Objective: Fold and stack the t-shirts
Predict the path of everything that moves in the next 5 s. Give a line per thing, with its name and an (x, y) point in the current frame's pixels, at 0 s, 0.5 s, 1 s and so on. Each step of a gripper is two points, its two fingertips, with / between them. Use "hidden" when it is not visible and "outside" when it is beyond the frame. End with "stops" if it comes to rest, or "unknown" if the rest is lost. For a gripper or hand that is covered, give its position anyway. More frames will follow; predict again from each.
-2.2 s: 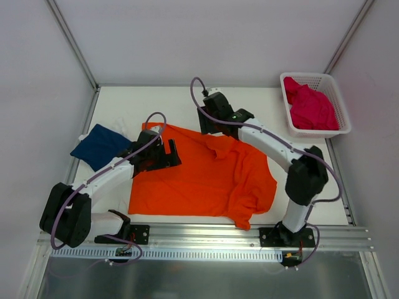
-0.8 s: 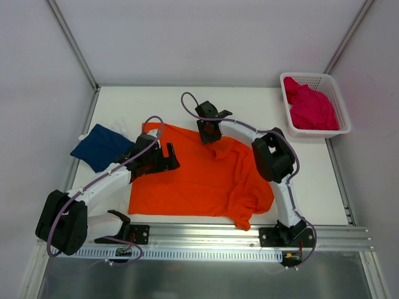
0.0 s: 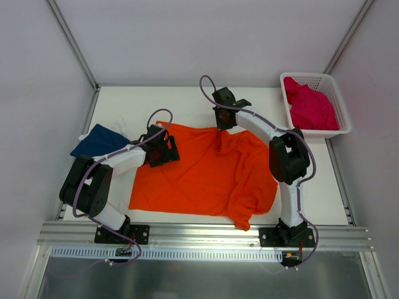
orange t-shirt: (205, 173) (208, 169) (209, 167) stops
robot's left gripper: (163, 163)/(179, 158) (164, 159)/(180, 154) (165, 158)/(180, 153) (163, 162)/(178, 156) (159, 168)/(173, 162) (149, 126)/(166, 119) (157, 127)/(171, 122) (158, 116)/(173, 112) (160, 120)/(174, 116) (162, 122)/(172, 119) (162, 121)/(163, 121)
robot's right gripper: (223, 129)/(223, 129) (236, 121)/(236, 121) (249, 110)/(249, 110) (261, 100)/(261, 100) (269, 101)/(269, 101) (271, 104)/(271, 104) (267, 107)/(267, 107) (267, 107)/(267, 107) (266, 110)/(266, 110) stops

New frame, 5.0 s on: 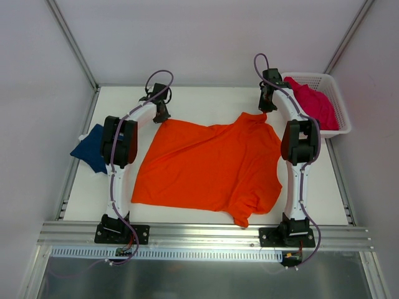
orange t-shirt: (211, 166) (209, 164) (207, 157) (207, 159) (207, 161) (207, 164) (207, 166) stops
robot's left gripper: (162, 121)/(163, 121) (155, 120)/(156, 120) (148, 116)/(148, 116) (148, 119)/(148, 119) (146, 124)/(146, 124) (143, 131)/(144, 131) (142, 128)/(143, 128) (142, 136)/(143, 136) (132, 145)/(150, 135) (135, 134)/(151, 126) (143, 141)/(158, 135)
robot's right gripper: (266, 112)/(266, 112) (266, 110)/(266, 110) (267, 95)/(267, 95) (265, 108)/(265, 108) (266, 117)/(266, 117) (263, 132)/(263, 132) (271, 132)/(271, 132) (271, 143)/(271, 143) (263, 159)/(281, 161) (260, 149)/(281, 151) (244, 146)/(260, 146)

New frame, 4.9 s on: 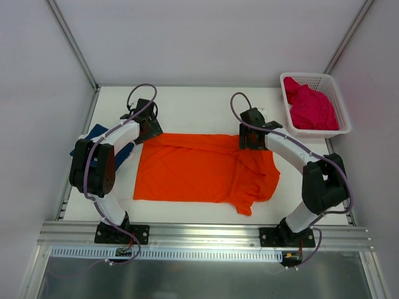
robot's left gripper: (143, 140)/(157, 134) (145, 140)/(158, 134) (148, 133)/(161, 128) (149, 137)/(162, 132) (150, 137)/(162, 132) (150, 137)/(162, 132) (150, 137)/(161, 132) (149, 138)/(161, 134) (141, 128)/(161, 119) (143, 141)/(161, 134) (142, 143)/(161, 136)
robot's right gripper: (247, 147)/(264, 147) (249, 140)/(260, 141) (257, 135)/(267, 136) (269, 136)/(279, 138) (268, 136)/(277, 138) (273, 137)/(273, 137) (278, 140)/(278, 140) (275, 143)/(286, 145) (281, 117)/(298, 123) (254, 139)/(263, 142) (242, 142)/(249, 144)

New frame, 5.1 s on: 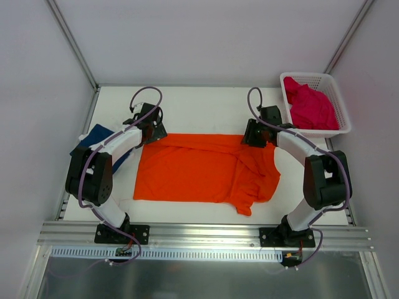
robot's left gripper: (142, 143)/(161, 136) (142, 143)/(161, 136) (142, 144)/(161, 137) (141, 147)/(160, 140) (142, 148)/(160, 141) (144, 143)/(162, 136) (145, 142)/(161, 137) (146, 139)/(160, 134) (146, 143)/(157, 139) (144, 145)/(154, 142) (142, 148)/(151, 145)
robot's right gripper: (242, 142)/(249, 144) (241, 147)/(248, 148) (245, 152)/(248, 152) (242, 157)/(242, 157) (232, 174)/(244, 173) (217, 160)/(234, 158) (221, 165)/(236, 163) (221, 166)/(236, 164) (222, 168)/(237, 166) stops

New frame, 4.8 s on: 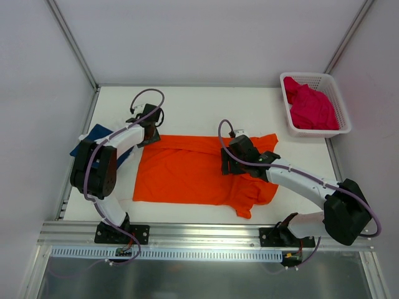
robot's left gripper: (143, 144)/(152, 141) (142, 146)/(150, 144) (144, 143)/(152, 141) (147, 143)/(149, 143) (143, 149)/(145, 149) (143, 151)/(144, 150) (142, 152)/(144, 151) (142, 152)/(144, 151) (143, 152)/(144, 151) (143, 152)/(144, 151) (139, 154)/(147, 151)
robot's right gripper: (222, 169)/(237, 167) (223, 171)/(238, 170) (224, 173)/(238, 172) (223, 173)/(237, 172) (224, 173)/(236, 171) (206, 149)/(206, 149) (196, 141)/(196, 141) (195, 143)/(195, 143) (198, 148)/(198, 148) (199, 148)/(199, 148) (195, 145)/(195, 145)

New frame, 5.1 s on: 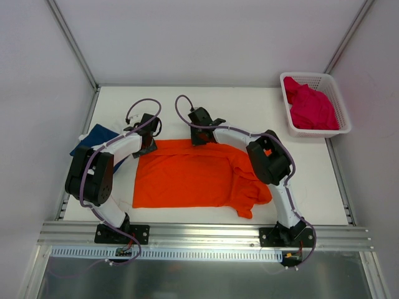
orange t-shirt: (204, 174) (203, 169) (202, 163) (202, 158) stops
robot's left gripper: (138, 154)/(148, 150) (139, 148)/(151, 143) (140, 142)/(152, 138) (138, 135)/(150, 131) (133, 124)/(144, 119) (135, 140)/(146, 135) (145, 127)/(154, 123) (147, 121)/(157, 119) (147, 125)/(156, 122) (150, 126)/(150, 126) (147, 135)/(147, 135)
robot's right gripper: (195, 144)/(195, 144) (193, 138)/(193, 138) (194, 133)/(194, 133) (198, 127)/(198, 127) (196, 125)/(201, 125) (193, 117)/(198, 117) (206, 146)/(211, 145) (226, 153)/(232, 152) (243, 157)/(249, 156) (251, 161)/(257, 160) (248, 162)/(254, 161)

